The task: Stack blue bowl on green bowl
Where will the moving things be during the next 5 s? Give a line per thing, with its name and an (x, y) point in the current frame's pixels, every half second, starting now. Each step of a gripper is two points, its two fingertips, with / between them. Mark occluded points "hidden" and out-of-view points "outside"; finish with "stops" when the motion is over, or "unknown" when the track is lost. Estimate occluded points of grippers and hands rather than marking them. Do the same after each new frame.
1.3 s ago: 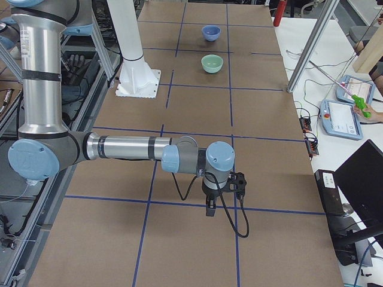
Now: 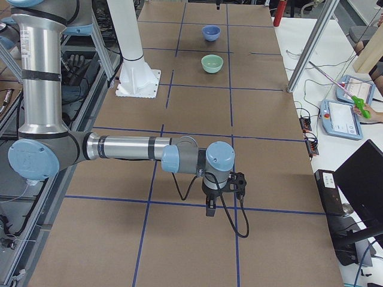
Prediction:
blue bowl: (211, 33) (211, 33) (211, 33) (211, 33) (213, 27) (218, 18) (222, 10) (220, 25) (218, 40) (215, 52) (213, 56)
robot's left gripper: (218, 7)/(217, 12) (215, 20)/(215, 26) (211, 26)/(211, 32) (211, 29)/(211, 33) (210, 30)/(210, 30) (213, 15)/(213, 16) (220, 7)/(220, 7) (218, 25)/(218, 25) (214, 43)/(214, 43) (211, 49)/(211, 50) (210, 51)/(210, 51)

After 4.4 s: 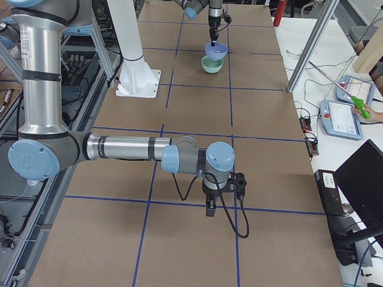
blue bowl: (216, 51) (214, 55) (212, 59) stops
robot's left gripper: (212, 48)/(212, 49) (210, 51)/(210, 51) (210, 51)/(211, 53) (210, 47)/(214, 51) (223, 29)/(225, 33) (230, 4)/(230, 10) outside/(219, 3) outside/(212, 5) stops

